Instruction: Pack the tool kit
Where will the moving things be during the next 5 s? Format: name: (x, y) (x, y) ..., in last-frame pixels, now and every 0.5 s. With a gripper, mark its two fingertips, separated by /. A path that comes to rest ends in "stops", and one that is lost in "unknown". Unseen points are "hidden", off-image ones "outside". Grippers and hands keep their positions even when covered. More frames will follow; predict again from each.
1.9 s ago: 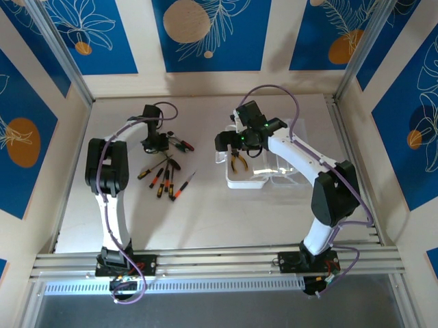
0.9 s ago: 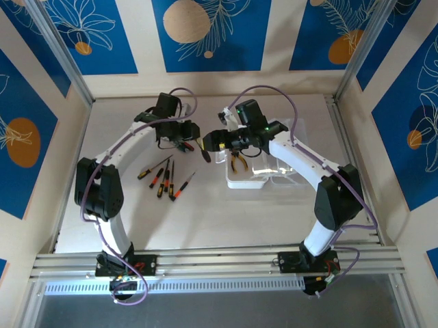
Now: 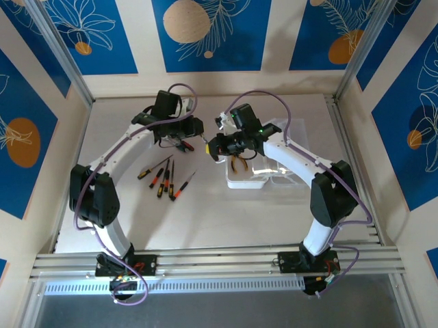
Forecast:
ratchet with black oval handle: (208, 146) (234, 140) (268, 151) (271, 152) (275, 153) stops
thin file with yellow-black handle: (155, 167) (155, 167) (155, 167) (155, 167) (155, 167) (155, 167) (155, 167) (155, 167) (152, 165) (152, 154) (190, 129)
robot's left gripper: (199, 131)/(203, 130) (163, 127)/(185, 122) (154, 142)/(177, 137) (154, 143)/(177, 138) (155, 143)/(177, 138) (149, 148)/(172, 145) (140, 169)/(155, 168) (139, 174)/(151, 174) (148, 174)/(151, 174) (151, 165)/(152, 165) (191, 134)/(192, 134)
robot's right gripper: (208, 151)/(209, 151) (234, 147)/(236, 147) (270, 159)/(272, 159) (271, 158)/(273, 157) (269, 154)/(278, 152) (233, 151)/(258, 145) (219, 152)/(243, 146) (221, 152)/(245, 146) (223, 153)/(247, 147) (223, 152)/(246, 149) (210, 132)/(227, 135)

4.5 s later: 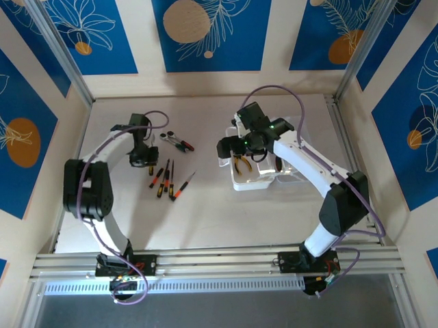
thin file with yellow-black handle: (152, 154) (190, 129) (209, 124) (215, 127) (248, 125) (282, 136) (291, 145) stops
orange-black screwdriver: (158, 175) (158, 175) (158, 175) (158, 175) (158, 175) (158, 175) (158, 175) (158, 175) (158, 175) (157, 173) (164, 163)
robot's left gripper: (151, 165)/(152, 165) (191, 134)/(191, 134) (213, 138)/(213, 137) (217, 141)/(217, 141) (193, 138)/(209, 134) (150, 155)/(173, 152) (151, 161)/(173, 160) (151, 171)/(169, 170) (149, 178)/(158, 177) (153, 178)/(159, 178) (156, 170)/(156, 170)
robot's right gripper: (223, 153)/(246, 149) (210, 132)/(227, 135) (212, 125)/(223, 129) (213, 125)/(215, 126) (235, 126)/(235, 126) (287, 134)/(287, 134) (291, 141)/(292, 141) (283, 135)/(298, 133) (259, 134)/(284, 130) (256, 136)/(280, 133) (252, 134)/(276, 132)

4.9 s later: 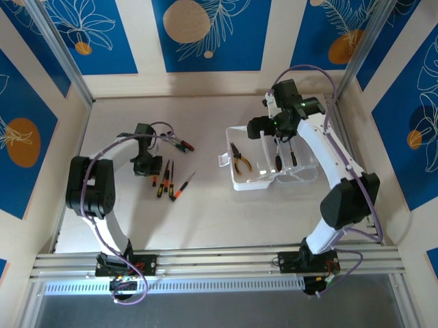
orange-black screwdriver: (156, 169) (196, 139) (209, 139) (229, 136) (264, 133) (306, 141) (308, 146) stops
robot's left gripper: (155, 175)/(155, 175) (196, 146)/(196, 146) (215, 148)/(215, 148) (218, 144)/(218, 144) (179, 144)/(196, 140) (153, 156)/(175, 153) (152, 157)/(174, 154) (150, 152)/(172, 148) (152, 144)/(169, 140) (156, 142)/(170, 138) (159, 142)/(166, 140)
robot's right gripper: (253, 134)/(278, 132) (226, 131)/(245, 136) (212, 128)/(225, 133) (212, 132)/(212, 132) (268, 123)/(269, 124) (308, 137)/(310, 137) (306, 141)/(308, 141) (300, 139)/(310, 137) (270, 132)/(295, 126) (263, 133)/(288, 129) (262, 133)/(287, 129)

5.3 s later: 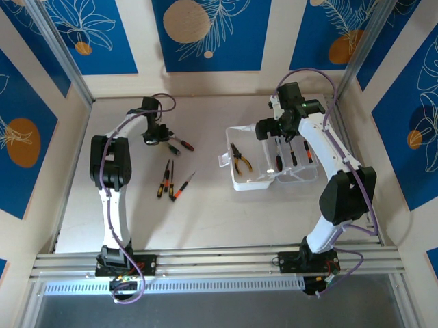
ratchet with green handle: (168, 146) (167, 146) (166, 146) (165, 147) (163, 149) (163, 150) (162, 150) (161, 151) (168, 149) (183, 142) (208, 133)
robot's left gripper: (160, 142)/(164, 141) (155, 143)/(162, 142) (153, 143)/(163, 143) (159, 144)/(163, 144) (156, 146)/(164, 146) (158, 151)/(167, 151) (161, 151)/(165, 150) (162, 150)/(163, 150) (169, 149)/(169, 149) (184, 141)/(184, 141) (210, 131)/(210, 131)
robot's right gripper: (263, 135)/(287, 131) (263, 136)/(287, 132) (263, 136)/(287, 133) (263, 136)/(287, 133) (263, 136)/(287, 133) (263, 138)/(287, 135) (264, 139)/(287, 136) (266, 137)/(290, 135) (266, 137)/(290, 135) (243, 137)/(264, 136) (214, 146)/(233, 145)

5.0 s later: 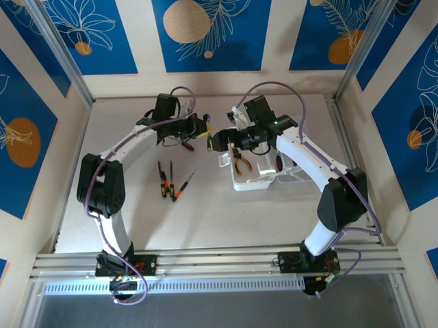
ratchet with green handle: (208, 133) (213, 132) (221, 132) (239, 134) (256, 138) (267, 147) stops
robot's left gripper: (209, 131)/(210, 131) (217, 129)/(217, 129) (218, 129)/(218, 129) (211, 132)/(218, 127) (162, 136)/(182, 129) (156, 149)/(177, 143) (155, 152)/(176, 146) (152, 160)/(174, 155) (152, 183)/(170, 178) (156, 189)/(165, 186) (157, 191)/(161, 189)
robot's right gripper: (214, 147)/(233, 145) (212, 147)/(228, 147) (216, 141)/(219, 141) (220, 142)/(222, 142) (258, 147)/(260, 147) (268, 158)/(271, 157) (273, 156)/(276, 155) (255, 153)/(275, 147) (232, 151)/(255, 144) stops

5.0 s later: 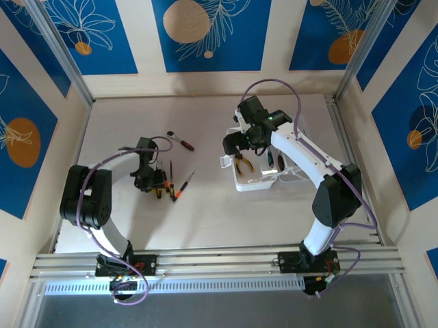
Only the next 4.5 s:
file with yellow-black handle: (157, 180) (157, 177) (200, 137) (226, 134) (246, 133) (273, 137) (289, 142) (287, 145) stops
robot's left gripper: (157, 191)/(161, 190) (158, 188)/(159, 188) (198, 150)/(198, 150) (227, 146)/(227, 146) (230, 147)/(230, 147) (187, 141)/(206, 138) (166, 153)/(188, 152) (166, 154)/(188, 153) (166, 160)/(186, 159) (162, 176)/(173, 175)
robot's right gripper: (231, 149)/(254, 143) (234, 150)/(257, 145) (221, 134)/(241, 134) (225, 128)/(238, 130) (228, 129)/(228, 129) (269, 127)/(269, 127) (290, 136)/(290, 136) (287, 140)/(289, 140) (280, 138)/(295, 135) (266, 137)/(291, 133)

